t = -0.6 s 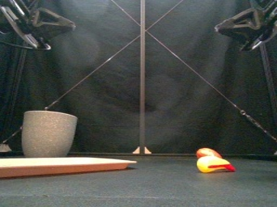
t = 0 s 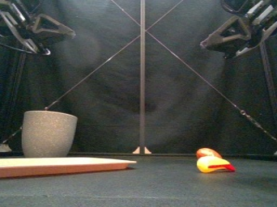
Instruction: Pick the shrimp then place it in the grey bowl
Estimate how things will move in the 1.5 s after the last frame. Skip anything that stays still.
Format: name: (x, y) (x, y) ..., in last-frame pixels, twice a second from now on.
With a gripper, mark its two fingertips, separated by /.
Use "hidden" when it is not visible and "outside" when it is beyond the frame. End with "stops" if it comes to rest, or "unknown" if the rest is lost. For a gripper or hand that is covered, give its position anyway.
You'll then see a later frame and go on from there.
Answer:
left gripper: (74, 34)/(74, 35) (74, 34)/(74, 36) (73, 39)/(72, 41) (71, 44)/(71, 45)
right gripper: (203, 44)/(201, 45) (201, 55)/(189, 75) (217, 110)/(201, 121) (231, 158)/(208, 157)

